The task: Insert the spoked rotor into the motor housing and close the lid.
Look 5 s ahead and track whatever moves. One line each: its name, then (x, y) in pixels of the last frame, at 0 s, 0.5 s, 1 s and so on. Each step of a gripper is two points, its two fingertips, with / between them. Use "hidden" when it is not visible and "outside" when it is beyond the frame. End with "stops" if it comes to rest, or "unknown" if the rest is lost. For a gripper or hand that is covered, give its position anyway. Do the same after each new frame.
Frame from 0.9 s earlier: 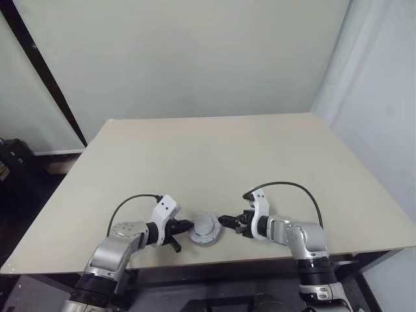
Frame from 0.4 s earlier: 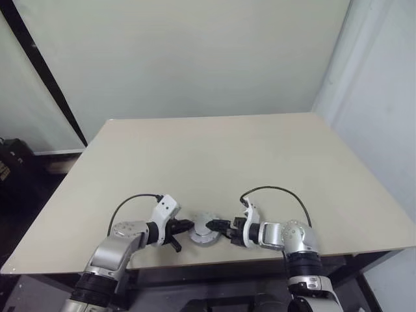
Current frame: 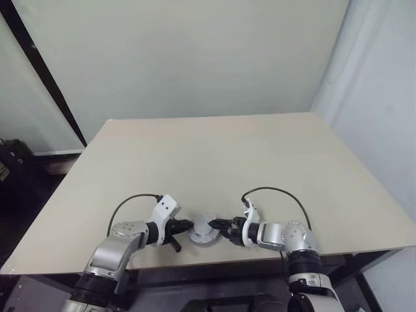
grey round motor housing: (205, 229) (202, 228) (198, 228) (194, 224) (194, 215) (197, 214) (200, 213) (168, 197) (147, 196) (140, 199) (136, 203)
left gripper: (194, 224)/(190, 231) (190, 224)/(187, 230) (183, 210)/(172, 212) (179, 209)/(175, 214) (190, 211)/(187, 216) (193, 208)/(190, 214) (196, 205)/(192, 212) (168, 189)/(165, 198) (150, 189)/(148, 199) (154, 194)/(159, 204) (162, 199)/(175, 210)
right gripper: (208, 224)/(214, 229) (211, 221)/(215, 227) (209, 222)/(213, 228) (207, 219)/(211, 225) (206, 212)/(209, 218) (207, 204)/(211, 212) (208, 197)/(213, 205) (220, 195)/(210, 206) (218, 198)/(205, 216) (229, 194)/(216, 211) (246, 189)/(231, 202)

